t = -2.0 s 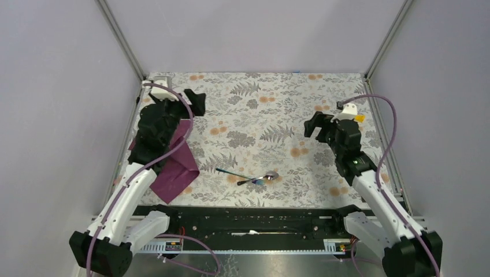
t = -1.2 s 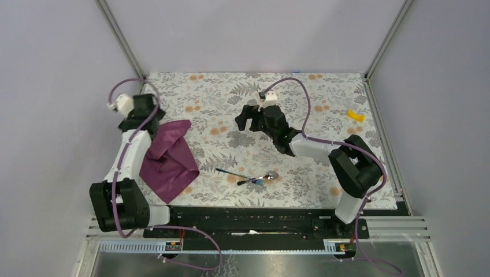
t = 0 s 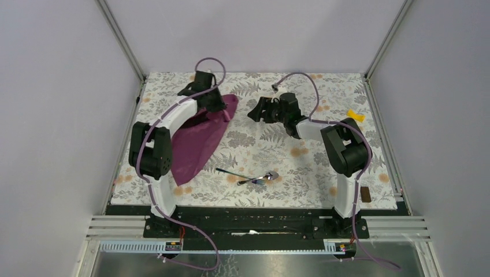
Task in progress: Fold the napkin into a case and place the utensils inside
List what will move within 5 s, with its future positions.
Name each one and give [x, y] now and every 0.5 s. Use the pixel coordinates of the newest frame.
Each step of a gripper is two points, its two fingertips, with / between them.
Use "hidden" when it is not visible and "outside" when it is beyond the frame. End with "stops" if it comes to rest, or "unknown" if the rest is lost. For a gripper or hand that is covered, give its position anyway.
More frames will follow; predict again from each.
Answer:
purple cloth napkin: [199, 139] [212, 140] [211, 136] [211, 136] [211, 138] [210, 138] [192, 122] [194, 125] [197, 129] stops
robot's left gripper: [224, 108]/[225, 107] [227, 133]/[247, 132] [194, 118]/[213, 112] [197, 118]/[215, 116] [198, 121]/[210, 115] [189, 99]/[189, 99] [131, 89]/[131, 89] [148, 61]/[150, 60] [149, 92]/[170, 88] [167, 136]/[187, 129] [167, 132]/[184, 119]
robot's right gripper: [247, 115]/[258, 115] [255, 114]/[264, 118] [254, 111]/[263, 116] [249, 111]/[257, 114] [251, 113]/[253, 114] [240, 116]/[240, 116] [226, 102]/[226, 102] [227, 77]/[227, 77] [242, 110]/[255, 109] [230, 131]/[236, 130] [237, 142]/[243, 141]

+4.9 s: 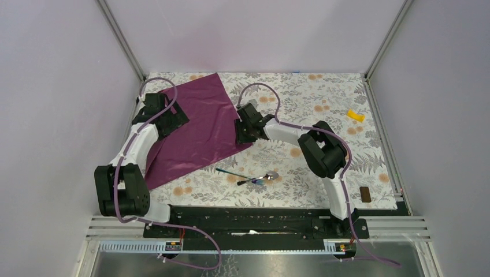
purple cloth napkin: [195, 129] [202, 130] [209, 131] [216, 132] [214, 132] [213, 132] [211, 132] [203, 134] [203, 134] [203, 134] [203, 130]
robot's left gripper: [169, 133]/[186, 121] [159, 129]/[172, 114] [182, 129]/[190, 119] [185, 113]/[186, 112] [127, 121]/[139, 106] [150, 136]/[161, 123] [160, 122]/[163, 117] [141, 125]/[148, 115] [168, 123]/[181, 110] [169, 129]/[181, 115] [167, 117]/[177, 103]
robot's right gripper: [237, 142]/[242, 141] [258, 139]/[263, 140] [264, 138]/[269, 139] [263, 138]/[269, 139] [262, 138]/[267, 140] [259, 140]/[264, 141] [258, 140]/[264, 141] [258, 140]/[264, 141] [254, 141]/[263, 142] [232, 114]/[241, 112] [231, 113]/[238, 112]

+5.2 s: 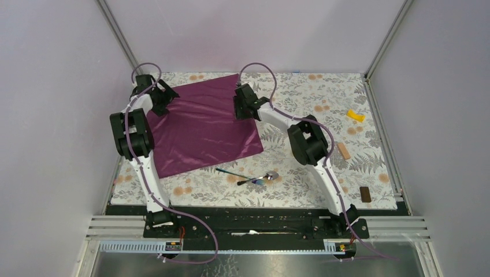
robot's left gripper: [168, 111]/[178, 97] [179, 99]/[189, 88] [176, 107]/[188, 95] [148, 142]/[161, 125] [143, 159]/[156, 141] [146, 168]/[154, 157] [145, 164]/[150, 157] [147, 165]/[151, 159] [149, 158]/[149, 158] stops
robot's right gripper: [237, 116]/[244, 115] [244, 121]/[251, 121] [246, 122]/[255, 123] [246, 134]/[259, 134] [252, 133]/[273, 130] [254, 146]/[274, 142] [252, 145]/[272, 142] [252, 146]/[272, 142] [258, 141]/[278, 142] [248, 146]/[263, 154] [255, 153]/[267, 160]

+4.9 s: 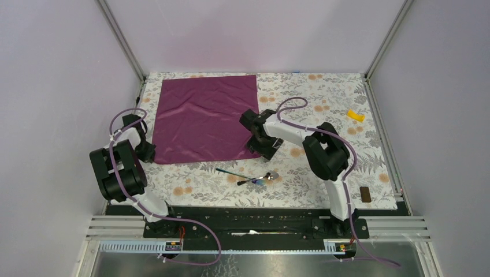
robot's left gripper: [151, 161]/[151, 161] [150, 161]/[150, 161] [149, 162]/[149, 162] [145, 157]/[145, 157] [127, 144]/[127, 144] [77, 95]/[77, 95] [121, 66]/[121, 66] [142, 69]/[142, 69] [147, 80]/[147, 80] [151, 112]/[151, 112] [157, 132]/[157, 132]
robot's right gripper: [254, 153]/[266, 161] [255, 152]/[265, 158] [259, 155]/[259, 155] [258, 152]/[258, 152] [252, 146]/[252, 146] [252, 108]/[252, 108] [260, 66]/[260, 66] [257, 67]/[257, 67] [251, 79]/[251, 79] [251, 109]/[251, 109] [249, 119]/[249, 119]

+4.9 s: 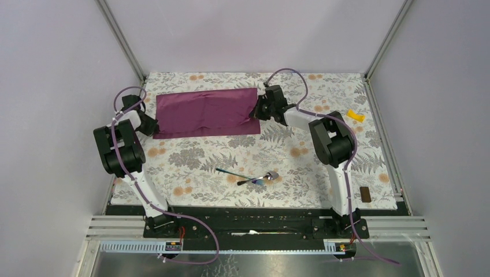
robot's right gripper: [250, 116]/[250, 116] [250, 123]/[250, 123] [252, 124]/[252, 124] [251, 123]/[251, 123] [251, 124]/[251, 124] [252, 127]/[252, 127] [254, 129]/[254, 129] [253, 131]/[253, 131] [252, 130]/[252, 130] [253, 132]/[253, 132] [252, 136]/[255, 136]

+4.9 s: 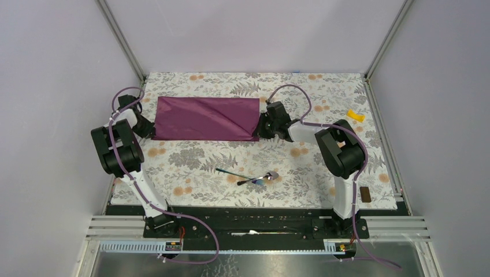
robot's left gripper: [153, 137]/[154, 135] [140, 140]/[153, 125] [156, 137]/[168, 124] [154, 139]/[166, 126] [156, 139]/[168, 125] [152, 135]/[164, 121] [151, 136]/[163, 121] [150, 136]/[163, 121] [151, 136]/[163, 121] [154, 135]/[166, 120] [158, 133]/[169, 118]
robot's right gripper: [253, 135]/[254, 135] [248, 130]/[257, 132] [247, 126]/[258, 129] [241, 131]/[252, 133] [239, 130]/[250, 132] [246, 127]/[257, 130] [242, 130]/[254, 132] [241, 133]/[253, 135] [244, 131]/[257, 133] [251, 131]/[257, 135] [255, 137]/[261, 141]

